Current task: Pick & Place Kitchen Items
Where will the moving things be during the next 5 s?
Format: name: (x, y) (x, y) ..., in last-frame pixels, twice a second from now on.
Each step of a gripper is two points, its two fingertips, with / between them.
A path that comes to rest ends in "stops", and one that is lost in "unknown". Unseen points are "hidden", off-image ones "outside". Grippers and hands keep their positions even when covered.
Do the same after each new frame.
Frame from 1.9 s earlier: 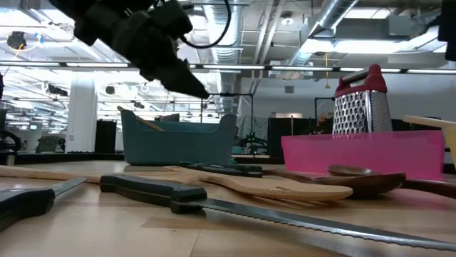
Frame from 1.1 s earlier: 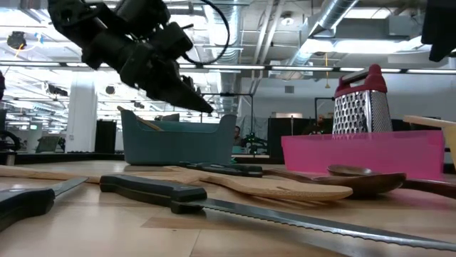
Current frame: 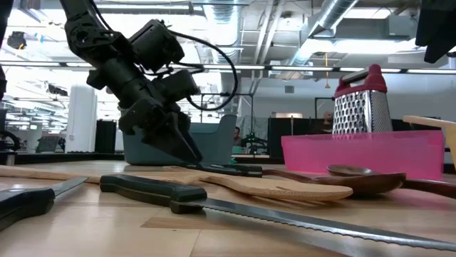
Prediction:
small black knife: (218, 169) (217, 169) (214, 169) (211, 169) (211, 169) (211, 169) (210, 167) (203, 150) (198, 139) hidden hidden
light wooden spoon: (265, 185) (265, 185) (267, 185) (269, 185) (272, 185) (276, 185) (283, 184) (286, 182) stops
dark wooden spoon: (341, 181) (341, 181) (341, 181) (341, 181) (341, 181) (342, 181) (342, 177) (335, 175) (331, 173) stops
reddish-brown wooden spoon: (400, 181) (400, 181) (400, 181) (400, 181) (400, 181) (400, 181) (401, 181) (407, 179) (410, 177) stops
robot's left gripper: (200, 160)/(195, 162) (197, 165)/(192, 165) (195, 162)/(185, 164) (200, 158)/(190, 159) (199, 157)/(188, 158) (199, 171)/(187, 173) (197, 176)/(189, 177) (195, 169)/(192, 169) (212, 103)/(210, 101) outside outside

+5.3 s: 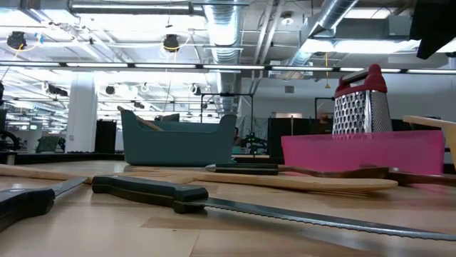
small black knife: hidden hidden (208, 0) (211, 9) (213, 13) (213, 14) (216, 20) (217, 21) (221, 25) (229, 36) (326, 54)
robot's left gripper: outside outside outside (219, 7)/(220, 3) (218, 9)/(220, 5) (219, 9)/(220, 5) (222, 22)/(224, 18) (222, 17)/(224, 14) (222, 18)/(224, 14) (222, 22)/(224, 18) (219, 12)/(222, 2)
robot's right gripper: (411, 39)/(418, 57) (392, 33)/(400, 51) outside/(315, 17) outside/(271, 11) outside outside outside outside/(236, 17) (230, 6)/(236, 14) (237, 6)/(238, 7) (318, 37)/(319, 37)

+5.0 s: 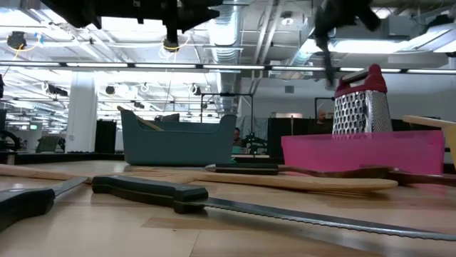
small black knife: (326, 54) (346, 90) (362, 123) (358, 142) (353, 147) (353, 148) (354, 156) (354, 162) stops
robot's left gripper: (219, 12)/(222, 2) (217, 9)/outside (217, 13)/(219, 4) (217, 13)/(219, 4) (217, 13)/(219, 4) (217, 13)/(219, 4) (217, 15)/(219, 6) (217, 20)/(219, 12) (215, 38)/(217, 29) (210, 57)/(211, 44) (222, 88)/(218, 78)
robot's right gripper: (318, 37)/(319, 37) (337, 91)/(338, 91) (339, 122)/(340, 122) (337, 141)/(338, 140) (328, 146)/(329, 145) (325, 150)/(327, 149) (325, 158)/(327, 156) (327, 164)/(329, 162) (324, 164)/(328, 160) (312, 135)/(317, 132) (304, 50)/(309, 60)

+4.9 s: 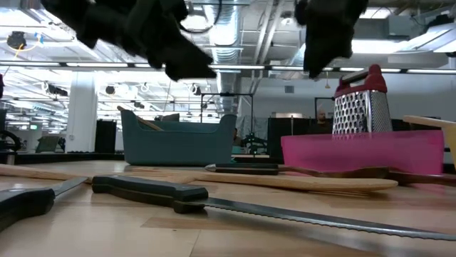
black-handled knife with wide blade: (241, 168) (241, 168) (241, 168) (231, 131) (222, 93) (212, 55) hidden hidden hidden hidden (178, 20)
robot's left gripper: (216, 76)/(212, 64) (238, 126)/(236, 124) (233, 164)/(231, 167) (229, 171)/(230, 172) (228, 166)/(228, 166) (219, 57)/(220, 55) outside outside outside (197, 14)/(200, 14) (197, 16)/(199, 16)
robot's right gripper: (304, 68)/(310, 75) (307, 21)/(311, 34) (307, 26)/(311, 39) (307, 26)/(311, 38) (307, 27)/(311, 38) (306, 25)/(310, 37) (303, 22)/(307, 34) (301, 20)/(305, 32) (296, 1)/(298, 17) (282, 8)/(287, 22) (258, 21)/(267, 33)

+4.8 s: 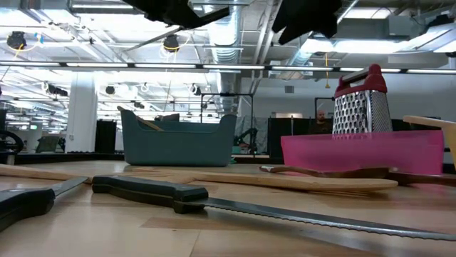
black-handled knife with wide blade: (178, 30) (179, 9) (181, 6) (182, 7) (186, 11) (189, 13) (196, 25) (203, 37) (230, 46) (278, 60) (322, 81)
robot's left gripper: (198, 23)/(200, 23) outside outside outside outside outside outside (218, 7)/(220, 5) (214, 6)/(222, 1) (206, 9)/(217, 5) (207, 8)/(218, 3)
robot's right gripper: (272, 32)/(278, 43) outside outside outside outside outside/(229, 0) outside outside (228, 5)/(232, 10) (281, 25)/(284, 28) (316, 58)/(319, 60)

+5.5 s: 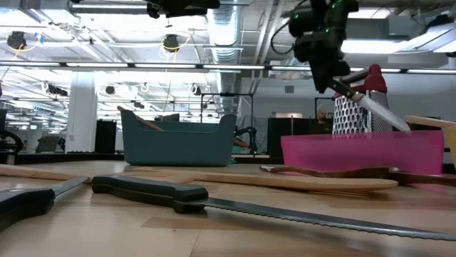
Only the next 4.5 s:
black-handled knife with wide blade: (366, 103) (364, 111) (361, 118) (360, 121) (362, 133) (363, 147) (363, 157) (362, 161) stops
robot's left gripper: (208, 10)/(218, 5) (207, 13)/(218, 10) (207, 15)/(218, 11) (207, 16)/(218, 12) (207, 17)/(218, 13) (207, 17)/(218, 14) (207, 18)/(217, 14) (207, 21)/(217, 19) (208, 60)/(205, 56) (140, 131)/(124, 130)
robot's right gripper: (318, 91)/(320, 93) (312, 105)/(314, 107) (310, 104)/(311, 107) (306, 102)/(308, 105) (316, 120)/(317, 123) (313, 127)/(314, 130) (308, 129)/(310, 132) (308, 121)/(313, 127) (297, 42)/(299, 55) outside/(308, 2)

